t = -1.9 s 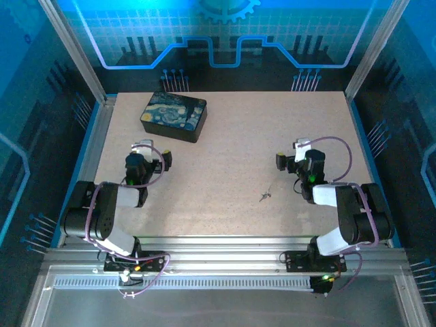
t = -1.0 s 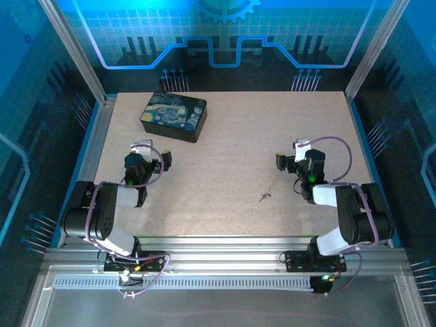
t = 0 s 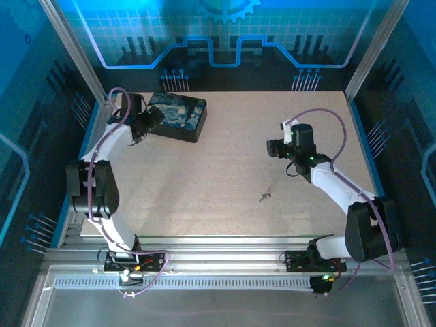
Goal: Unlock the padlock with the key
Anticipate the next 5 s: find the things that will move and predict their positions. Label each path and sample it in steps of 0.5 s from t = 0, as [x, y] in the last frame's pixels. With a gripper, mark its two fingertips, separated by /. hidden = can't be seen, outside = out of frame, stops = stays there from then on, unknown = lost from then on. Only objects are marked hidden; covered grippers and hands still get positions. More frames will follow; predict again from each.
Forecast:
Starry Night tin box: [174, 117] [174, 117] [174, 117] [198, 123] [209, 136] [212, 139] [209, 140] [203, 143] [197, 146] [191, 149] [191, 149]
robot's left gripper: [142, 133]/[158, 118] [155, 135]/[167, 120] [170, 132]/[183, 123] [192, 142]/[204, 139] [187, 161]/[201, 158] [184, 155]/[197, 147] [183, 150]/[196, 141] [179, 139]/[192, 129] [170, 136]/[184, 126] [162, 144]/[178, 135] [213, 173]/[230, 169]
robot's right gripper: [272, 142]/[292, 139] [269, 145]/[289, 141] [267, 150]/[285, 146] [264, 150]/[281, 145] [255, 144]/[271, 142] [237, 131]/[252, 131] [227, 134]/[240, 133] [209, 162]/[221, 158] [201, 164]/[213, 160] [250, 157]/[262, 157] [262, 176]/[274, 177]

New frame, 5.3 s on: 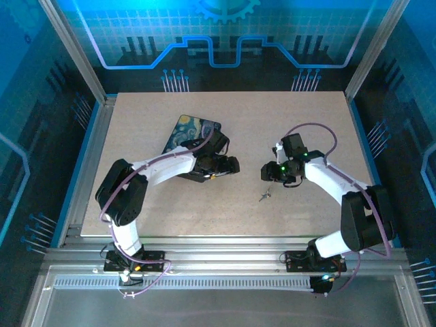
Starry Night tin box: [191, 149] [178, 145] stops
small keys on a ring: [266, 196] [266, 196] [266, 195] [261, 190] [235, 174] [229, 174] [233, 168] [229, 169] [225, 171] [223, 173] [222, 174]
robot's left gripper: [217, 175]/[235, 171] [190, 170]/[207, 162] [191, 170]/[209, 162] [192, 166]/[210, 160] [218, 158]/[228, 155] [218, 161]/[226, 158] [219, 168]/[224, 165] [220, 170]/[225, 167] [221, 171]/[224, 169] [220, 169]/[220, 169] [219, 168]/[219, 168]
robot's right gripper: [263, 176]/[273, 178] [265, 184]/[272, 186] [265, 192]/[270, 193] [268, 192]/[268, 192] [234, 170]/[234, 170] [231, 169]/[231, 169] [235, 166]/[235, 166] [230, 167]/[230, 167] [227, 169]/[227, 169] [226, 170]/[228, 170] [232, 166]/[238, 166]

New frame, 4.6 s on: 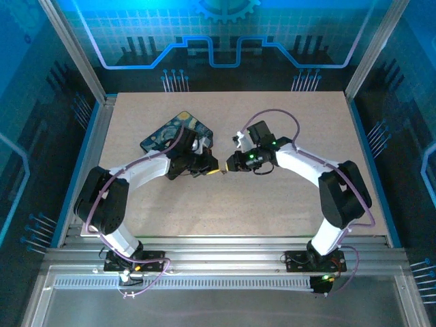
small keys on a ring: [223, 172] [222, 174] [221, 170] [220, 166] [219, 164] [219, 163] [218, 163] [224, 167] [225, 169] stops
robot's left gripper: [219, 169]/[219, 169] [219, 168]/[219, 168] [222, 167]/[222, 167] [217, 161]/[217, 161] [216, 159]/[216, 159] [216, 159]/[216, 159] [216, 159]/[216, 159] [211, 162]/[216, 157] [214, 160]/[218, 159] [221, 165]/[223, 165] [223, 166]/[223, 166]
robot's right gripper: [227, 168]/[230, 168] [230, 167]/[236, 168] [226, 170]/[230, 170] [227, 172]/[232, 168] [224, 170]/[229, 162] [220, 167]/[224, 159] [218, 160]/[218, 160] [221, 164]/[221, 164] [226, 168]/[226, 168] stops

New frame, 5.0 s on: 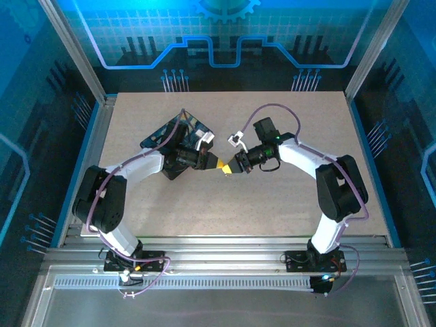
small keys on a ring: [225, 170] [220, 166] [221, 161] [219, 159] [218, 157] [217, 155] [217, 155] [221, 158] [225, 161] [231, 164] [235, 164]
robot's left gripper: [223, 166]/[223, 166] [218, 160]/[218, 160] [217, 156]/[217, 156] [215, 153]/[215, 153] [212, 152]/[212, 152] [213, 149]/[213, 149] [214, 150]/[214, 150] [212, 150]/[214, 149] [197, 160]/[205, 153] [187, 170]/[201, 162] [174, 164]/[189, 155]
robot's right gripper: [224, 170]/[224, 170] [227, 169]/[230, 167] [224, 151]/[227, 151] [219, 155]/[221, 155] [218, 155]/[220, 156] [216, 155]/[218, 156] [216, 153]/[217, 153] [218, 154]/[218, 154] [225, 158]/[225, 158] [230, 162]/[230, 162] [234, 162]/[234, 162]

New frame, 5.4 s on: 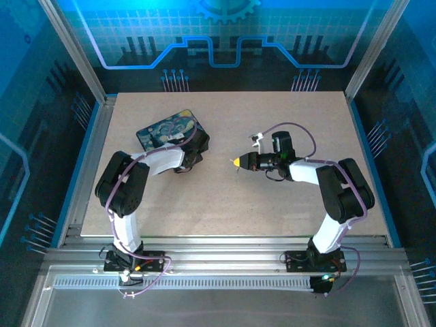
Starry Night tin box: [172, 140] [172, 139] [172, 139] [177, 144] [185, 149] [191, 151] [192, 150] stops
small keys on a ring: [236, 164] [239, 164] [239, 166] [236, 170] [223, 175] [218, 170] [215, 165] [216, 166] [218, 167] [217, 164] [215, 162]
robot's left gripper: [178, 163]/[191, 156] [179, 164]/[189, 160] [181, 162]/[186, 160] [186, 166]/[192, 162] [202, 165]/[206, 160] [206, 165]/[210, 159] [207, 164]/[211, 158] [205, 160]/[207, 154] stops
robot's right gripper: [235, 162]/[235, 162] [238, 162]/[238, 162] [238, 164]/[238, 164] [236, 168]/[236, 168] [221, 174]/[221, 174] [218, 168]/[218, 168] [215, 162]/[215, 162] [216, 163]/[216, 163] [217, 164]/[217, 164] [216, 159]/[216, 159] [215, 159]/[215, 159]

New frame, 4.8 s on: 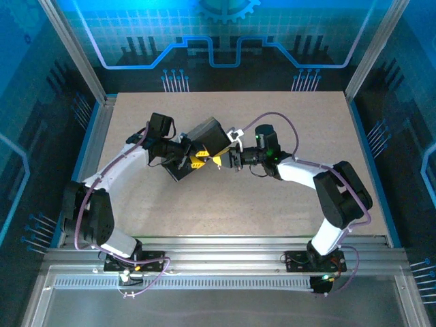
Starry Night tin box: [195, 149] [194, 148] [193, 148] [191, 146] [187, 146] [183, 147] [182, 148] stops
small keys on a ring: [216, 162] [214, 163] [213, 162] [211, 161] [207, 160] [203, 162] [201, 163] [200, 164] [201, 167] [204, 172] [202, 169]
small padlock: [204, 159] [204, 159] [203, 158] [201, 157] [198, 157] [194, 158] [193, 159] [192, 160] [191, 160] [189, 160] [188, 161]
robot's left gripper: [205, 161]/[208, 156] [205, 161]/[208, 155] [205, 161]/[208, 155] [203, 160]/[206, 154] [200, 159]/[202, 153] [196, 161]/[199, 155] [193, 160]/[196, 154] [194, 162]/[197, 157] [193, 162]/[196, 157] [190, 162]/[192, 156] [190, 163]/[192, 157]
robot's right gripper: [215, 159]/[215, 159] [213, 160]/[213, 160] [212, 159]/[212, 159] [210, 158]/[210, 158] [206, 157]/[206, 157] [202, 160]/[202, 160] [198, 159]/[198, 159] [199, 162]/[199, 162] [199, 162]/[199, 162] [205, 171]/[205, 171] [203, 163]/[203, 163]

